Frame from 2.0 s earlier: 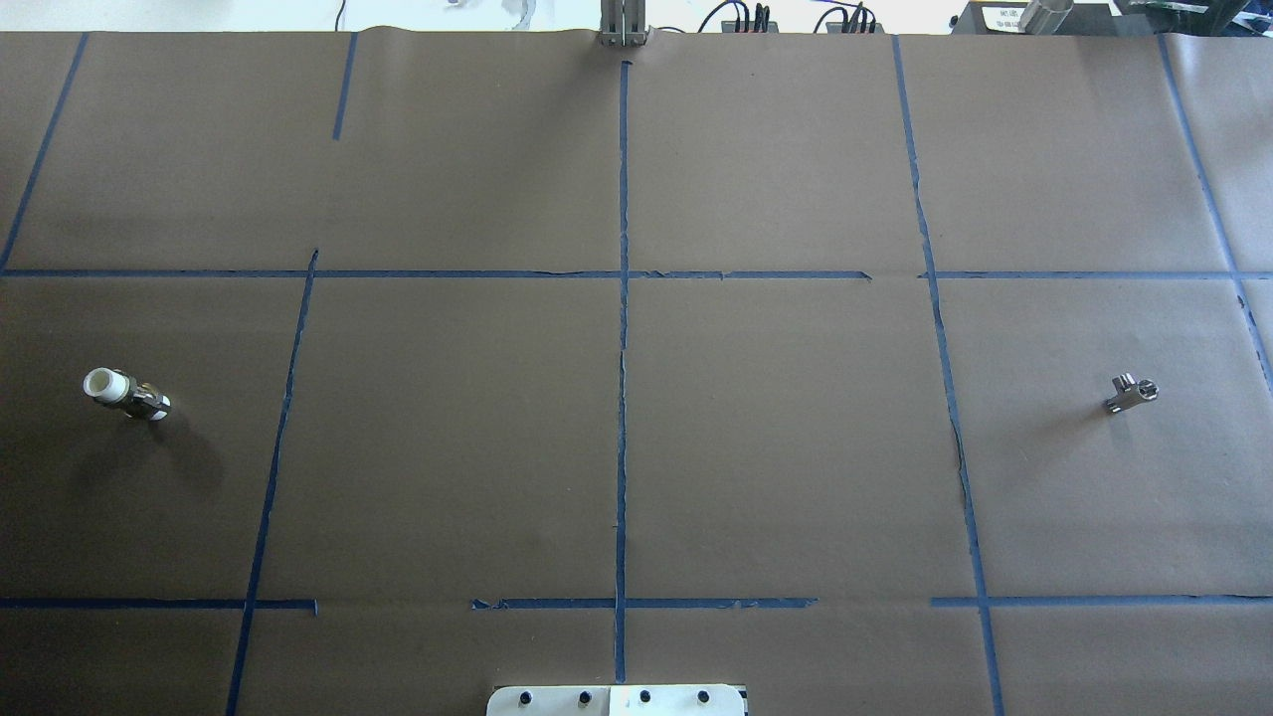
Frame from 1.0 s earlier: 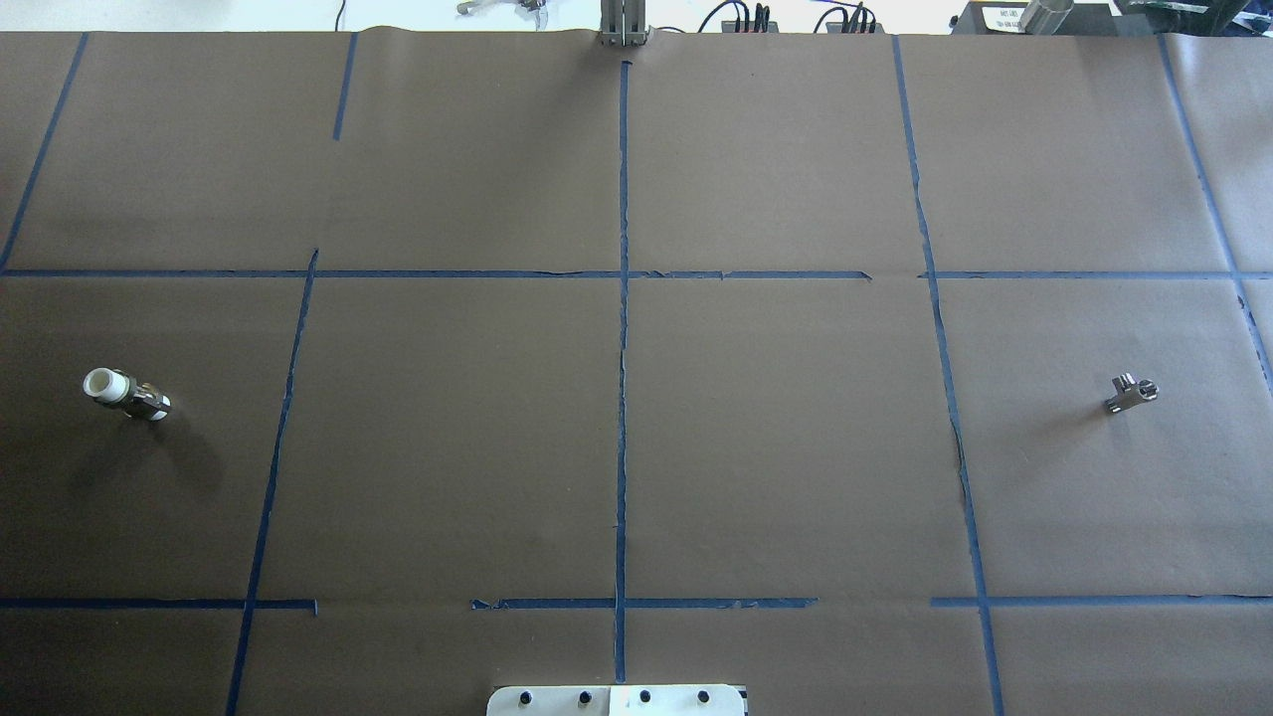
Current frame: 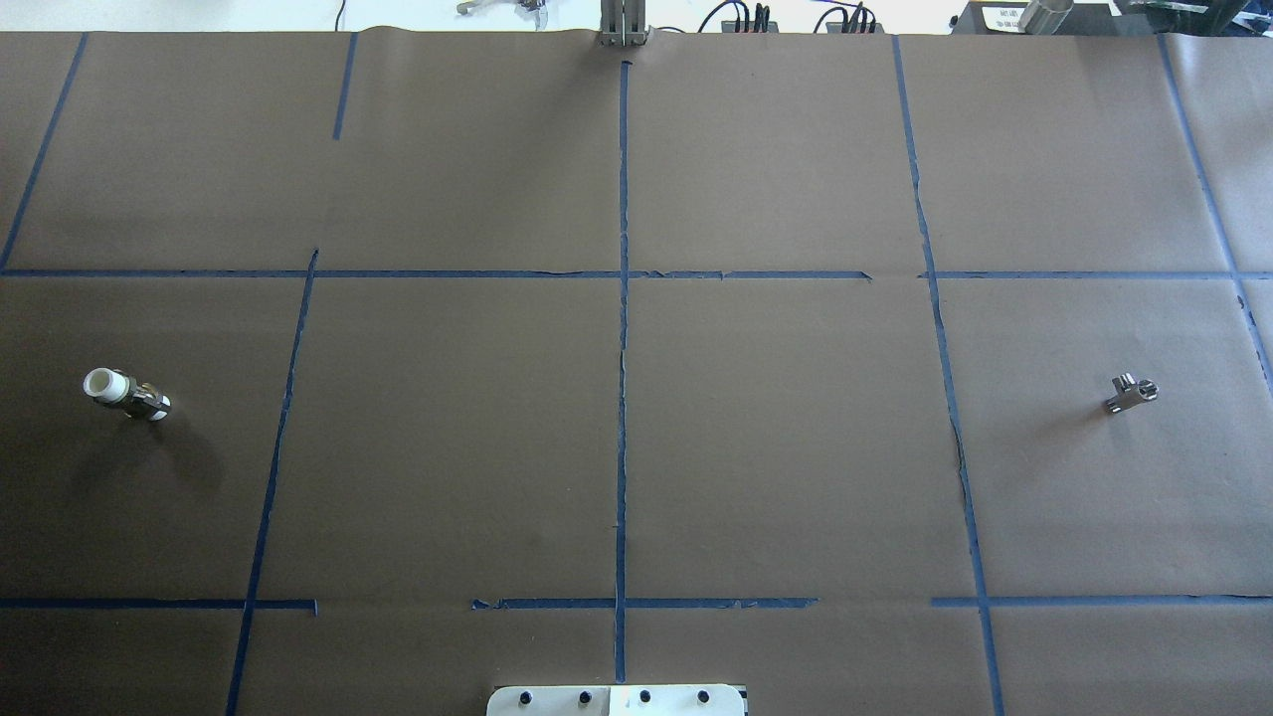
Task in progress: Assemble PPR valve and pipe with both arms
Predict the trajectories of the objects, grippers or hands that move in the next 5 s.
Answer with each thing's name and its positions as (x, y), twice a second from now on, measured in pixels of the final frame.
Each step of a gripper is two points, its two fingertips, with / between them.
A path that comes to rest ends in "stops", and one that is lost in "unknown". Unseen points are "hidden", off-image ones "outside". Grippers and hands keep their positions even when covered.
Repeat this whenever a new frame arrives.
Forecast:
white and metal PPR valve: (127, 394) (127, 394) (127, 394) (127, 394) (127, 394) (127, 394) (129, 395) (171, 380) (285, 360) (431, 363) (528, 373)
robot's left gripper: outside outside outside/(47, 358) (42, 368)/(118, 376) (55, 380)/(132, 390) (65, 387)/(135, 396) (93, 393)/(122, 397) (126, 389)/(154, 392) (234, 345)/(262, 344) (407, 362)/(436, 359) (526, 376)/(558, 375)

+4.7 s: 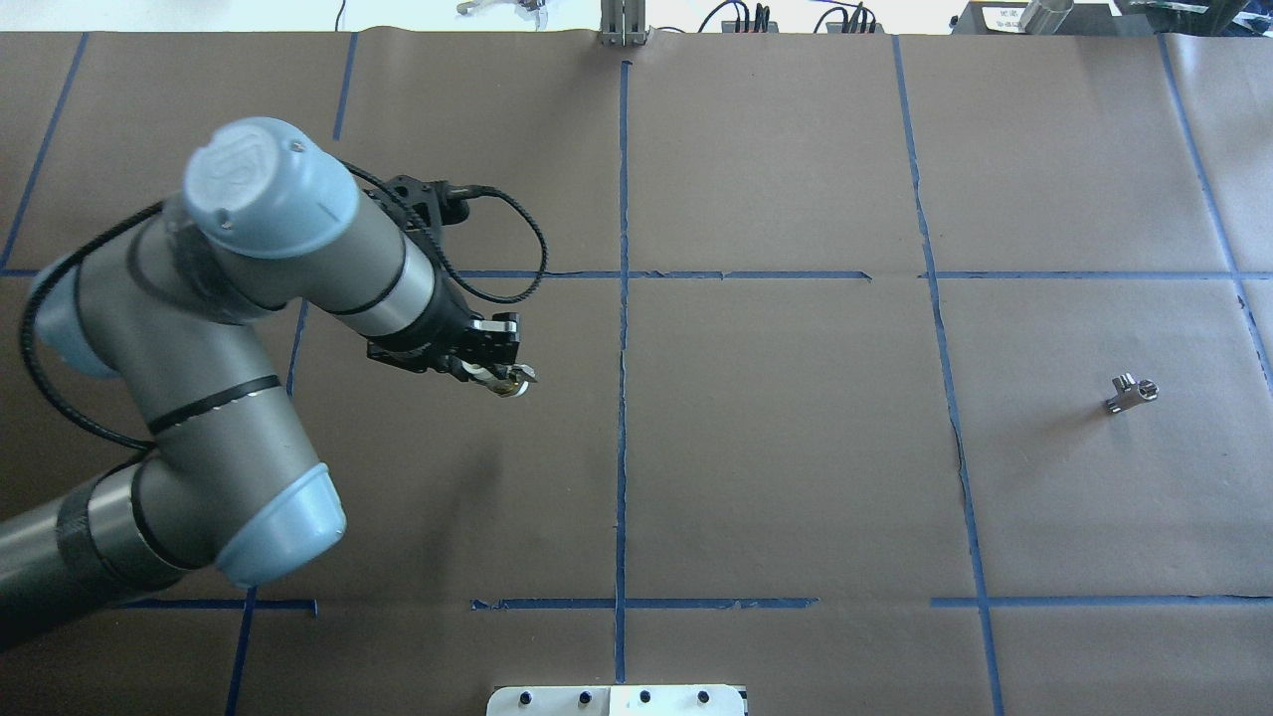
white and metal PPR valve: (497, 372) (555, 375) (613, 378) (620, 378) stops
robot's left gripper: (469, 372)/(501, 369) (565, 374)/(596, 372) (596, 379)/(627, 378) (602, 381)/(632, 380) (601, 383)/(631, 382) (603, 387)/(632, 386) (602, 388)/(634, 387) (590, 383)/(661, 381) (596, 365)/(676, 362) (567, 341)/(650, 334) (504, 337)/(586, 328)
robot's right gripper: outside outside outside outside outside outside outside outside outside outside (1211, 359)/outside

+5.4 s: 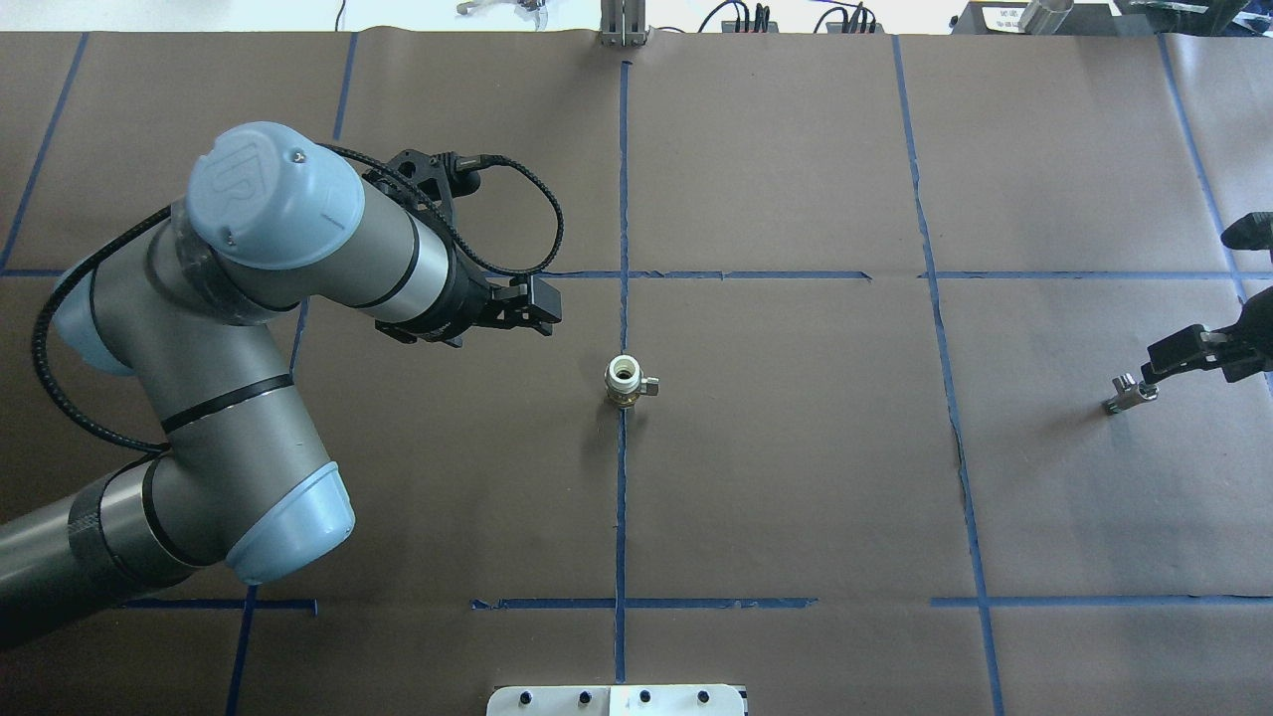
small chrome pipe fitting: (1132, 394) (1132, 394) (1129, 395) (1126, 395) (1122, 388) (1056, 363) (868, 331) (709, 327) (641, 333) (634, 344) (628, 356)
robot's left gripper: (466, 337)/(548, 326) (457, 340)/(539, 329) (458, 341)/(540, 330) (459, 342)/(540, 331) (460, 343)/(542, 331) (458, 340)/(541, 327) (437, 346)/(519, 334) (417, 354)/(498, 343) stops
robot's right gripper: (1145, 379)/(1219, 377) (1112, 406)/(1181, 397) (1103, 403)/(1157, 395) (1103, 399)/(1146, 393) (1112, 397)/(1134, 394) (1057, 360)/(1081, 361) (853, 328)/(878, 337) (684, 325)/(709, 338) (626, 335)/(649, 348) (619, 356)/(643, 368) (612, 357)/(636, 370)

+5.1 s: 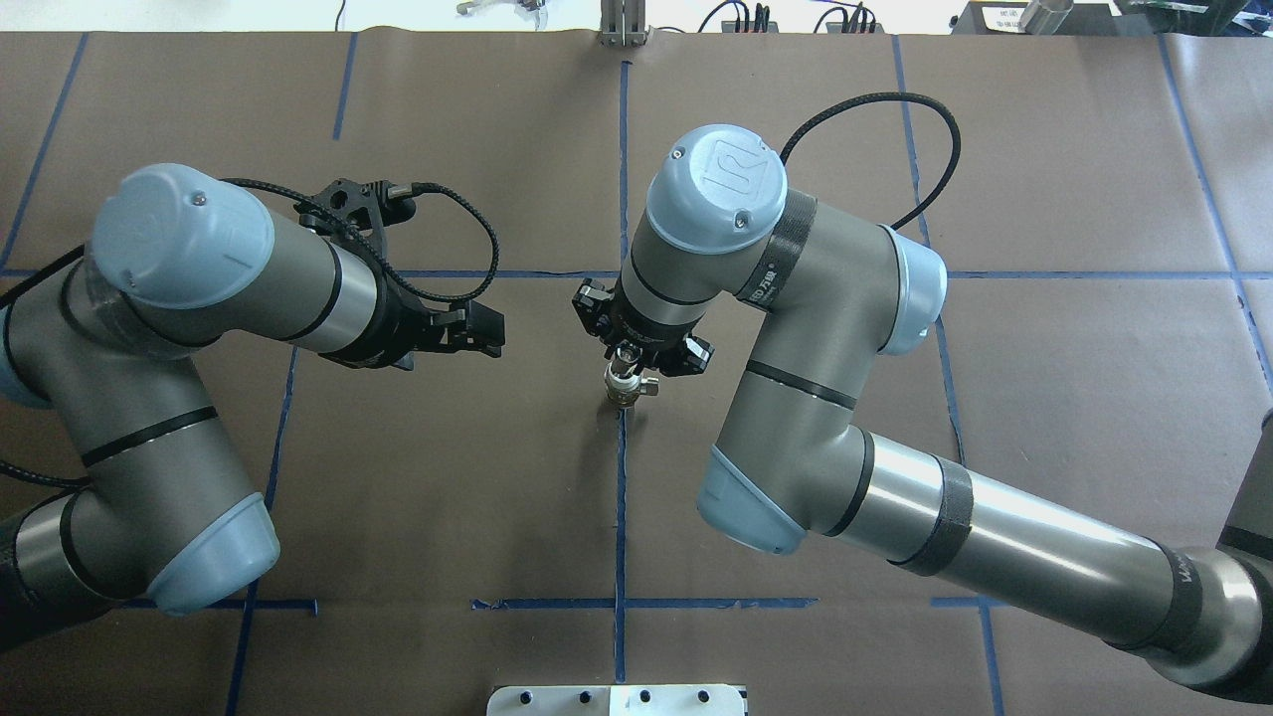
robot's left gripper: (416, 360)/(496, 348) (418, 359)/(498, 347) (420, 358)/(500, 346) (418, 357)/(498, 345) (414, 356)/(495, 344) (374, 341)/(455, 332) (225, 304)/(304, 308) (31, 268)/(105, 291) outside outside outside
robot's right gripper: (612, 357)/(636, 370) (614, 357)/(637, 370) (616, 358)/(639, 370) (601, 348)/(660, 379) (598, 338)/(669, 376) (698, 301)/(775, 343) (911, 295)/(994, 324) (1157, 295)/(1241, 304) outside outside outside

